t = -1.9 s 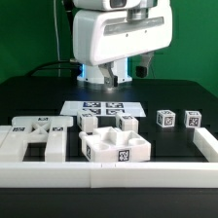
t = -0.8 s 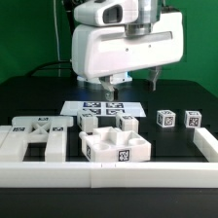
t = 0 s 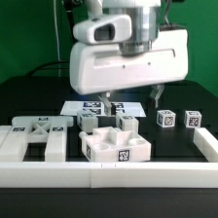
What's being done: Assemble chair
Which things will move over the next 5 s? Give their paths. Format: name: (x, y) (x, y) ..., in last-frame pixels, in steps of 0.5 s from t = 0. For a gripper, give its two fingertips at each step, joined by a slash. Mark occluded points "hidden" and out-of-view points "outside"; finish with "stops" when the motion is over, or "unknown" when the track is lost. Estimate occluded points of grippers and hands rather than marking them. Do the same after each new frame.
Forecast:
white chair seat: (116, 145) (116, 145) (116, 145) (116, 145) (113, 146) (117, 146) (136, 150) (160, 153) (174, 155) (175, 155) (172, 154)
gripper: (114, 117)/(148, 111) (117, 136)/(150, 130) (118, 143)/(149, 136) (123, 143)/(142, 139) (132, 141)/(133, 141) (132, 141)/(134, 141) (158, 146)/(160, 146) (185, 153)/(187, 153) (198, 155)/(200, 155) (186, 156)/(203, 155) (163, 146)/(201, 144)

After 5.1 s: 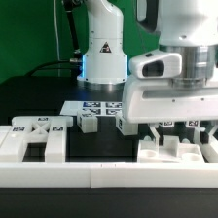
white chair leg: (126, 123) (126, 123) (126, 123) (126, 123) (126, 123) (126, 123) (126, 123) (126, 123) (127, 122) (131, 117) (138, 102)
gripper: (162, 137)/(200, 135) (145, 115)/(179, 113) (142, 117)/(174, 114) (118, 120)/(148, 117) (117, 121)/(147, 116) (114, 119)/(144, 115) (111, 119)/(141, 116) (112, 125)/(142, 122) (116, 127)/(139, 125) (124, 125)/(137, 123) (133, 103)/(146, 102)

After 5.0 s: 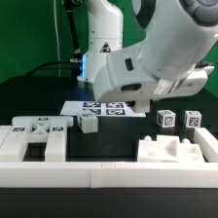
white chair leg: (138, 102) (141, 106) (145, 101) (149, 107) (156, 104) (160, 105) (174, 104) (193, 112) (202, 117) (202, 120) (202, 124)
gripper: (133, 103)/(146, 102) (135, 108)/(149, 107) (139, 102)/(154, 100) (142, 104)/(157, 103) (147, 99)/(163, 99) (157, 94)/(173, 94) (167, 96)/(183, 96) (197, 105)/(214, 104) (191, 107)/(208, 107) (191, 111)/(208, 110) (198, 114)/(215, 114)

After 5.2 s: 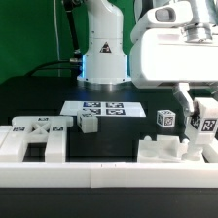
white chair leg: (203, 125) (201, 128) (200, 132) (199, 136) (199, 136) (201, 136) stops
gripper: (196, 115)/(213, 114) (195, 115)/(212, 115) (194, 119)/(211, 119) (193, 125)/(209, 124) (192, 125)/(208, 124) (191, 126)/(209, 125) (182, 126)/(216, 125) (180, 125)/(216, 124) (180, 114)/(216, 114) (178, 123)/(214, 119) (183, 127)/(216, 119)

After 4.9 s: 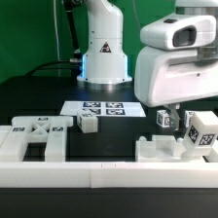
white chair seat: (169, 154) (169, 154) (169, 154) (169, 153) (165, 155) (169, 155) (175, 154) (186, 155) stops
white chair leg: (201, 136) (201, 136) (201, 136) (197, 137) (194, 137) (196, 138) (197, 138) (206, 136) (209, 136) (211, 136) (212, 137)
gripper: (181, 127)/(216, 120) (182, 130)/outside (186, 128)/outside (191, 127)/(208, 124) (186, 127)/(205, 125) (185, 125)/(206, 125) (190, 124)/(211, 126) (201, 123)/outside (205, 122)/(216, 126) (212, 121)/outside (214, 120)/outside

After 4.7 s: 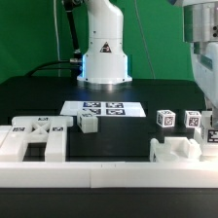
gripper: (214, 121)/(216, 126) (211, 119)/outside (201, 119)/outside (194, 121)/outside (192, 123)/outside (204, 124)/outside (204, 124)/outside (204, 123)/outside (211, 122)/outside (214, 122)/outside (204, 119)/outside

